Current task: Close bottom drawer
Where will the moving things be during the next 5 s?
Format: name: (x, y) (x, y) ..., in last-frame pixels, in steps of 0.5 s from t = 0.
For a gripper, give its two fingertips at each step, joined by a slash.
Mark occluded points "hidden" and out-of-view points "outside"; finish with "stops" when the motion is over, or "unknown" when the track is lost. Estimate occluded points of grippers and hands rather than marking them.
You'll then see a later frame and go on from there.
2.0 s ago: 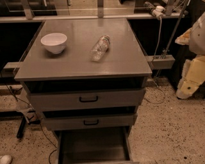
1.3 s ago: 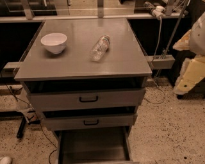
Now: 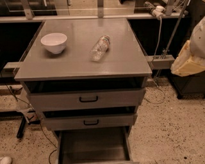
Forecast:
robot gripper with yellow fingers: (173, 72)/(172, 67) (173, 100)/(172, 95) (169, 120)/(168, 115) (163, 135)/(162, 130) (158, 150)/(156, 145) (143, 155)/(142, 151) (129, 161)/(127, 157) (127, 162)/(126, 159) (122, 163)/(121, 163) (118, 163)/(117, 163) (118, 163)/(117, 163)

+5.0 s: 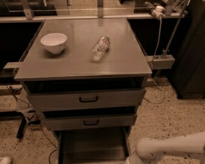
gray drawer with black handle: (94, 148) (94, 148) (94, 148) (94, 148) (94, 148) (94, 148) (94, 146) (94, 144) (94, 141) (93, 138) (93, 136)
robot gripper with yellow fingers: (118, 163)/(117, 163) (116, 163)/(115, 163) (114, 163)/(113, 163) (113, 163)/(112, 163) (113, 163)/(112, 163) (113, 163)/(113, 163) (111, 163)/(111, 162) (110, 161)/(110, 158) (110, 156)/(110, 154) (110, 152)/(110, 150) (110, 148)/(109, 146)

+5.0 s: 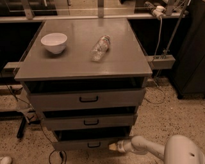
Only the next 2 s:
gray drawer with black handle: (93, 136) (93, 134) (93, 132) stops
robot gripper with yellow fingers: (110, 148)/(109, 146) (110, 144)/(110, 142) (111, 140)/(111, 137) (112, 139)/(112, 137) (115, 141)/(114, 139)

